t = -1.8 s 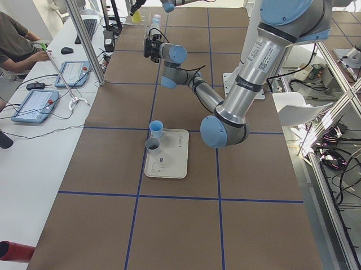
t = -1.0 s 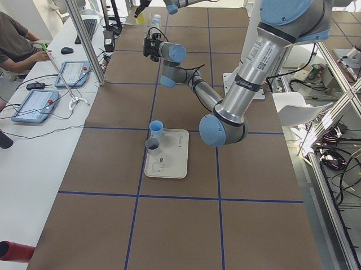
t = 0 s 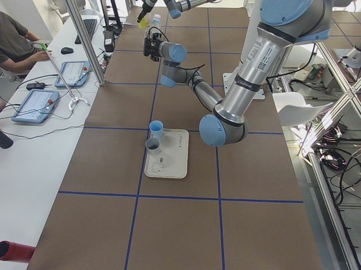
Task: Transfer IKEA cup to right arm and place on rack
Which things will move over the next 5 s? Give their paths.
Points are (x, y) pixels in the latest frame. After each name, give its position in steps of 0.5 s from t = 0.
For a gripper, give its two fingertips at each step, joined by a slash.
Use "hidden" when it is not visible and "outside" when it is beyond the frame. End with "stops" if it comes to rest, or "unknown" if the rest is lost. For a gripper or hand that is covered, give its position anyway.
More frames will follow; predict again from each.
grey cup: (153, 146) (153, 146) (153, 146) (153, 146) (153, 146) (153, 146) (153, 146) (153, 146) (152, 144) (148, 130) (144, 117)
robot's left gripper: (150, 52)/(151, 40) (150, 52)/(151, 40) (145, 63)/(148, 52) (134, 102)/(140, 93) (131, 146)/(139, 137) (138, 153)/(145, 143) (148, 155)/(154, 143) (150, 156)/(156, 145) (153, 155)/(157, 148) (149, 152)/(149, 151) (136, 136)/(136, 135)
robot's right gripper: (139, 23)/(142, 19) (140, 25)/(144, 20) (139, 23)/(143, 18) (144, 22)/(147, 18) (147, 23)/(150, 19) (153, 23)/(156, 18) (159, 22)/(161, 19) stops

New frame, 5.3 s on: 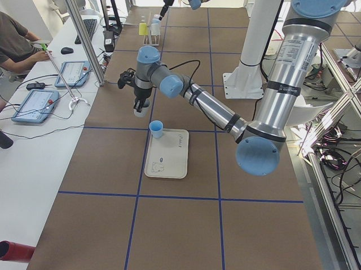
grey cup: (142, 109) (152, 75) (163, 42) (167, 28) (168, 21) (169, 15) (172, 15) (174, 14) (175, 12) stops
robot's left gripper: (140, 111)/(140, 110) (160, 72)/(160, 71) (167, 45)/(167, 45) (170, 33)/(170, 33) (171, 25)/(171, 25) (170, 21)/(170, 20) (171, 21)/(171, 20) (175, 21)/(175, 20) (177, 19)/(177, 18) stops
robot's right gripper: (160, 21)/(163, 18) (165, 23)/(168, 21) (168, 22)/(173, 25) (172, 12)/(177, 21) (175, 6)/(179, 19) (173, 4)/(179, 17) (172, 3)/(179, 17) (171, 3)/(178, 17) stops

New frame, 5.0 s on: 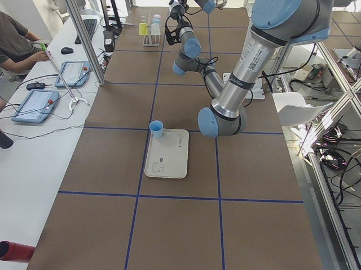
grey cup: (177, 11) (169, 11) (162, 11) (155, 11) (147, 10) (141, 11) (142, 13) (143, 15) (143, 17) stops
robot's left gripper: (178, 17)/(178, 16) (179, 21)/(177, 11) (177, 23)/(175, 14) (174, 26)/(172, 17) (173, 30)/(171, 21) stops
robot's right gripper: (170, 5)/(176, 15) (170, 4)/(175, 14) (159, 4)/(164, 12) (143, 7)/(147, 10) (138, 7)/(141, 5) (138, 10)/(141, 7) (138, 13)/(141, 10) (139, 15)/(142, 11) (140, 16)/(142, 12) stops

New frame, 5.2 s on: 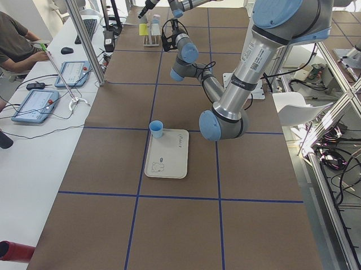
robot's left gripper: (173, 30)/(172, 20) (173, 30)/(172, 21) (173, 30)/(172, 21) (174, 30)/(172, 20) (170, 37)/(169, 26) (153, 64)/(155, 53) (139, 103)/(143, 94) (149, 127)/(152, 119) (155, 133)/(157, 125) stops
robot's right gripper: (140, 19)/(142, 15) (140, 20)/(143, 16) (139, 21)/(142, 17) (139, 21)/(142, 16) (139, 20)/(142, 15) (139, 20)/(142, 15) (143, 22)/(145, 17) (146, 22)/(149, 18) stops

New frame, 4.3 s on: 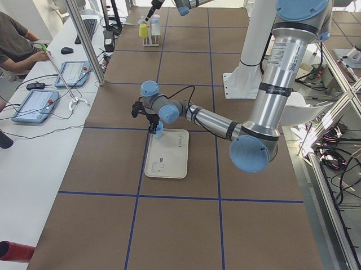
blue cup: (156, 129) (156, 129) (156, 129) (154, 128) (152, 127) (149, 121) (146, 100) (154, 67) (160, 45) (164, 35) (169, 25)
robot's left gripper: (155, 134)/(157, 125) (156, 135)/(158, 125) (155, 137)/(158, 127) (155, 139)/(158, 128) (156, 135)/(157, 131) (147, 128)/(147, 128) (144, 105)/(145, 104) (153, 71)/(153, 71) (160, 47)/(160, 47) (163, 38)/(163, 38) (171, 32)/(171, 31)
robot's right gripper: (147, 21)/(149, 17) (147, 21)/(149, 17) (147, 21)/(149, 17) (147, 21)/(149, 17) (147, 21)/(149, 17) (148, 20)/(150, 17) (149, 20)/(151, 16) (152, 17)/(154, 16) (160, 19)/(163, 22) (162, 10)/(168, 19) (163, 4)/(171, 16)

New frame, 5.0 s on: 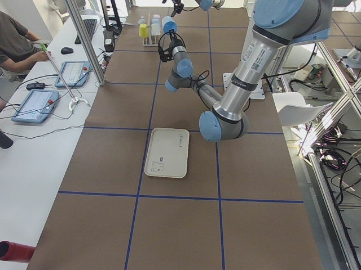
blue cup: (169, 25) (172, 20) (175, 16) (176, 14) (175, 14) (174, 14) (174, 14) (175, 12) (173, 11) (162, 8) (150, 5)
robot's left gripper: (171, 31)/(171, 30) (177, 23)/(177, 23) (178, 21)/(178, 21) (177, 20)/(177, 19) (176, 20)/(176, 20) (175, 20)/(175, 20) (175, 20)/(175, 19) (176, 23)/(173, 15) (175, 23)/(173, 15) (174, 25)/(171, 16) (165, 36)/(164, 26)
robot's right gripper: (163, 4)/(171, 17) (164, 5)/(173, 18) (165, 5)/(173, 18) (165, 6)/(173, 18) (165, 6)/(173, 18) (166, 6)/(174, 18) (167, 6)/(174, 17) (167, 6)/(174, 16) (169, 5)/(175, 14) (161, 1)/(166, 9) outside/(150, 4)

